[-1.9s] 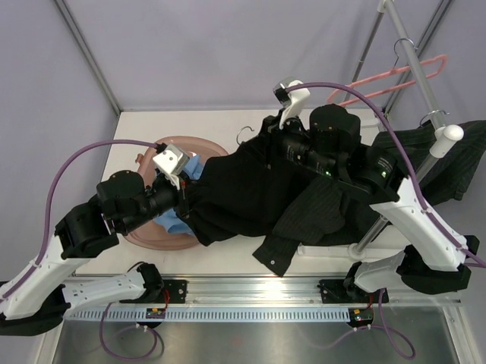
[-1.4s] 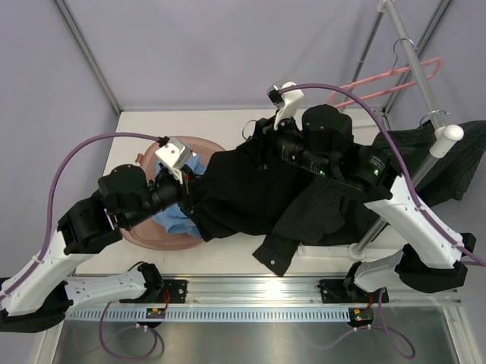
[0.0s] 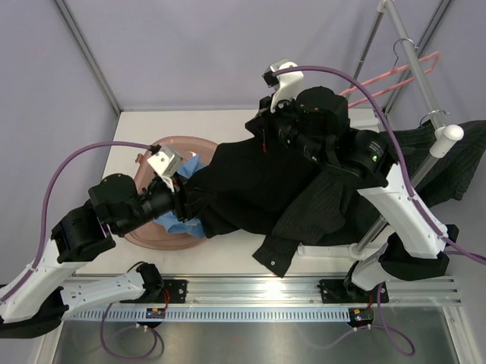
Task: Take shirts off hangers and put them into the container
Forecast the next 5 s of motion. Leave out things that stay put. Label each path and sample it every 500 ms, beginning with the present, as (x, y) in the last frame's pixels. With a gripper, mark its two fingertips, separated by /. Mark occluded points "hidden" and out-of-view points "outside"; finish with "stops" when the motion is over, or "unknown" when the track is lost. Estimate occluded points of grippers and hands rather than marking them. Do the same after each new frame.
black shirt: (254, 185) (259, 178) (259, 173) (267, 178) (267, 192) (267, 203) (267, 200) (268, 196) (264, 196) (257, 192) (253, 191)
cream hanger: (270, 153) (288, 135) (285, 121) (291, 138) (291, 154) (289, 168) (284, 163) (281, 155) (274, 152) (262, 149) (258, 148)
robot's left gripper: (209, 187)/(217, 194) (208, 193)/(208, 194) (204, 192)/(204, 193) (207, 151)/(230, 176) (226, 149)/(243, 169) (206, 141)/(227, 160) (218, 148)/(236, 167) (242, 168)/(242, 169) (234, 166)/(235, 167) (215, 160)/(215, 161) (218, 160)/(219, 161)
robot's right gripper: (249, 123)/(249, 123) (280, 104)/(280, 104) (304, 74)/(304, 74) (298, 103)/(298, 103) (298, 122)/(298, 122) (287, 131)/(287, 131) (279, 127)/(279, 127) (284, 116)/(284, 116) (267, 141)/(289, 126) (275, 160)/(292, 149) (259, 160)/(276, 148)

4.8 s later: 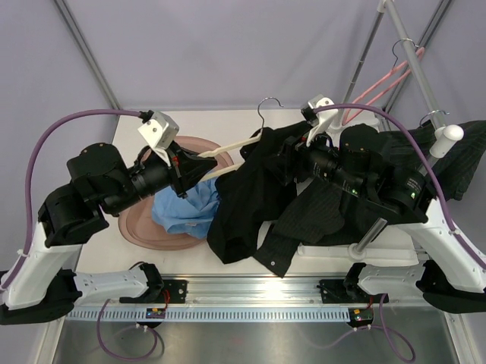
black shirt: (254, 191) (252, 192) (250, 195) (257, 198) (266, 205) (263, 219) stops
cream hanger: (258, 147) (257, 148) (253, 150) (233, 151) (227, 139) (292, 94) (332, 74) (368, 61) (383, 61) (377, 69) (384, 71)
robot's left gripper: (215, 160)/(216, 161) (215, 162)/(216, 163) (210, 164)/(211, 165) (192, 170)/(193, 171) (172, 159)/(173, 160) (279, 97)/(280, 98) (312, 76)/(313, 77) (333, 71)/(334, 72) (340, 72)/(341, 73) (343, 76)/(344, 78) (338, 74)/(345, 81)
robot's right gripper: (263, 160)/(280, 148) (254, 159)/(270, 147) (253, 152)/(258, 149) (278, 143)/(278, 143) (305, 167)/(305, 167) (282, 217)/(282, 217) (284, 226)/(284, 226) (281, 227)/(281, 227) (279, 229)/(279, 229) (279, 227)/(279, 227) (283, 226)/(283, 226)

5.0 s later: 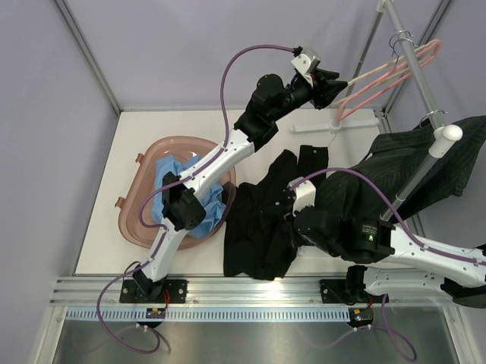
black shirt: (264, 218) (264, 218) (255, 218) (244, 205) (243, 202) (244, 203) (247, 202) (226, 171) (199, 124) (158, 109) (137, 104)
pink hanger: (390, 78) (382, 83) (390, 79) (387, 81) (389, 80) (390, 79) (386, 82) stops
robot's left gripper: (336, 74)/(344, 82) (239, 71)/(255, 78) (197, 161)/(206, 173) (213, 194)/(219, 207) (223, 185)/(230, 197) (211, 174)/(218, 187) (245, 181)/(245, 181) (184, 110)/(185, 110) (112, 14)/(113, 14) outside outside
robot's right gripper: (283, 226)/(283, 226) (277, 218)/(277, 218) (239, 203)/(239, 203) (229, 161)/(229, 161) (233, 165)/(233, 165) (239, 167)/(239, 167) (243, 167)/(243, 167) (263, 175)/(288, 152) (273, 203)/(273, 203) (263, 227)/(263, 227) (258, 230)/(258, 230)

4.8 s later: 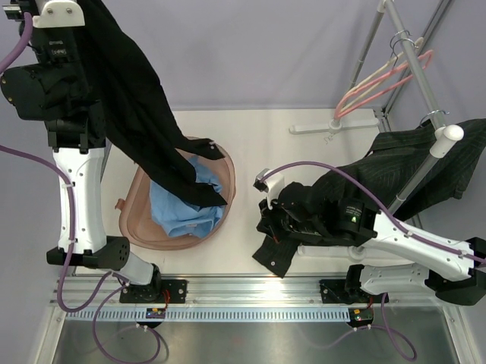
black shirt: (141, 105) (128, 103) (144, 134) (162, 165) (179, 196) (181, 199) stops
dark pinstriped shirt: (376, 190) (376, 190) (376, 190) (376, 190) (376, 190) (376, 190) (376, 190) (376, 190) (375, 191) (374, 193) (362, 195)
cream hanger: (433, 144) (433, 144) (433, 144) (433, 144) (433, 144) (433, 144) (433, 144) (433, 144) (430, 147) (427, 150) (410, 153)
robot's left gripper: outside outside (66, 44)/(67, 44) (173, 123)/(173, 123) (192, 170)/(193, 170) (173, 173)/(189, 173) (260, 111)/(272, 124) (296, 144)/(304, 159) (343, 159)/(347, 175) (362, 164)/(362, 165) (348, 150)/(348, 152)
robot's right gripper: (258, 227)/(258, 227) (257, 231)/(257, 231) (262, 228)/(262, 228) (269, 225)/(269, 225) (277, 224)/(277, 224) (280, 231)/(280, 231) (276, 247)/(276, 247) (272, 257)/(272, 257) stops

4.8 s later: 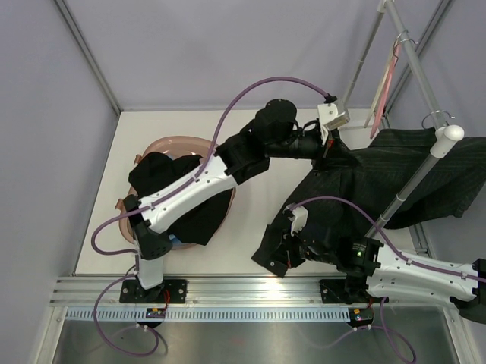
dark pinstriped shirt: (374, 194) (335, 198) (297, 203) (265, 206) (263, 208) (263, 206) (263, 205) (263, 203) (270, 196) (266, 195) (266, 188)
cream hanger: (425, 152) (376, 156) (326, 160) (285, 164) (280, 171) (279, 168) (279, 164) (279, 161) (290, 148) (290, 147) (297, 133)
robot's left gripper: (357, 160)/(358, 162) (289, 127)/(290, 129) (233, 169)/(234, 171) (239, 174)/(240, 175) (227, 177)/(228, 178) (227, 171)/(228, 172) (230, 171)/(230, 172) (228, 169)/(231, 174) (220, 189)/(225, 201) (222, 193)/(223, 193) (221, 184)/(221, 185)
robot's right gripper: (272, 256)/(272, 256) (275, 251)/(275, 251) (265, 246)/(272, 241) (272, 220)/(282, 213) (271, 140)/(280, 136) (291, 131)/(302, 128) (280, 126)/(290, 124) (271, 122)/(271, 122) (279, 109)/(279, 109) (282, 105)/(282, 105) (268, 99)/(268, 99)

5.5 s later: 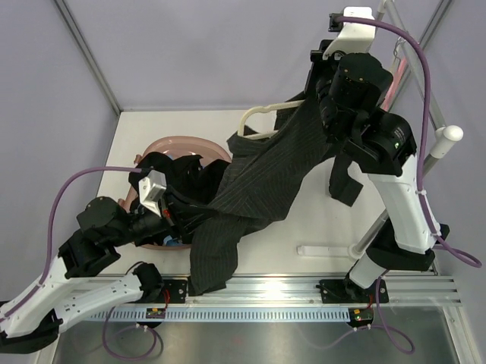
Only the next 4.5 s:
dark pinstriped shirt: (272, 177) (276, 188) (282, 209) (283, 206) (276, 202) (270, 197) (265, 194) (268, 191) (274, 202) (269, 226)
cream hanger: (311, 111) (322, 135) (310, 156) (305, 147) (284, 149) (262, 152) (246, 153) (227, 157) (192, 153) (269, 136)
robot's left gripper: (220, 211)/(220, 211) (223, 191)/(229, 202) (245, 150)/(252, 168) (268, 167)/(269, 168) (242, 159)/(243, 160) (209, 163)/(209, 164) (197, 169)/(198, 169) (185, 171)/(186, 172) (131, 186)/(132, 187) (210, 140)/(211, 141)
robot's right gripper: (319, 58)/(319, 58) (317, 84)/(317, 84) (302, 111)/(302, 111) (300, 103)/(300, 103) (284, 122)/(311, 112) (294, 146)/(320, 137) (304, 135)/(308, 134) (315, 130)/(315, 130) (332, 135)/(332, 135) (301, 191)/(301, 191)

